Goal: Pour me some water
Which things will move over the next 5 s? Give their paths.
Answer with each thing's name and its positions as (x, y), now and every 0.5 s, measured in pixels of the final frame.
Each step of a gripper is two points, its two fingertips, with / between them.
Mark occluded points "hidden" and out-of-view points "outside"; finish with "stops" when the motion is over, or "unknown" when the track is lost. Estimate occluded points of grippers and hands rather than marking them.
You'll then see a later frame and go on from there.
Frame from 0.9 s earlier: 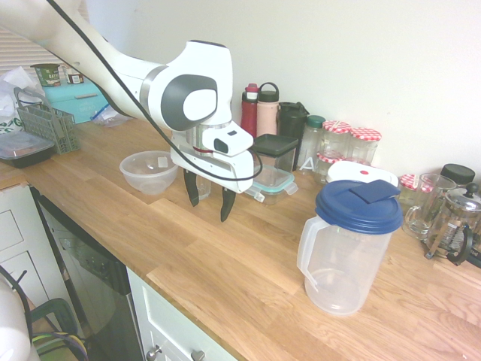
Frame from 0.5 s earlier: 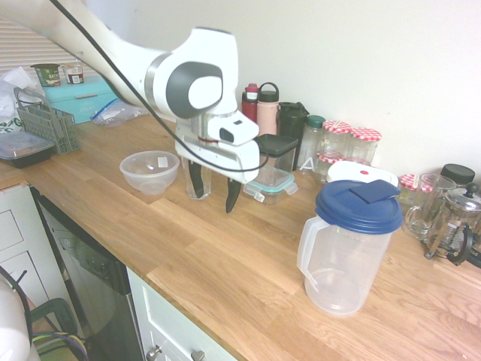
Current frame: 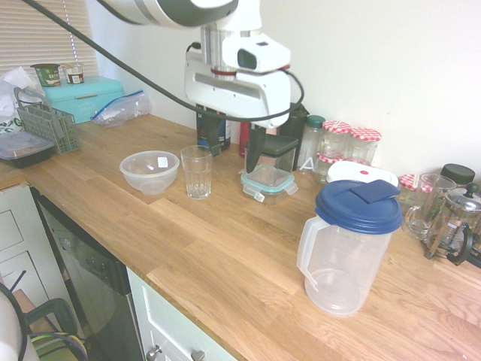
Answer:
clear pitcher with blue lid: (348, 247) (348, 247) (348, 247) (348, 246) (346, 243) (347, 241) (347, 237) (333, 190) (277, 140) (246, 130) (237, 141)
gripper: (249, 167)/(218, 152) (288, 206)/(249, 181) (320, 236)/(280, 209) (340, 251)/(299, 223) (340, 249)/(306, 226) (329, 244)/(313, 233) (323, 240)/(319, 237) (329, 187)/(324, 185) (268, 111)/(264, 111) (238, 109)/(235, 110) (230, 120)/(227, 121)

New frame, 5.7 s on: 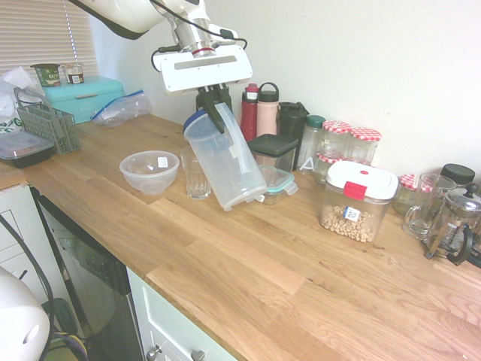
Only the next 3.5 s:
clear pitcher with blue lid: (225, 157) (223, 164) (214, 145) (225, 123) (286, 183) (318, 207) (336, 214) (340, 223)
gripper: (227, 124)/(224, 125) (225, 132)/(223, 133) (222, 120)/(219, 120) (237, 96)/(233, 96) (292, 168)/(288, 167) (312, 210)/(309, 208) (321, 215)/(318, 213) (319, 227)/(316, 225)

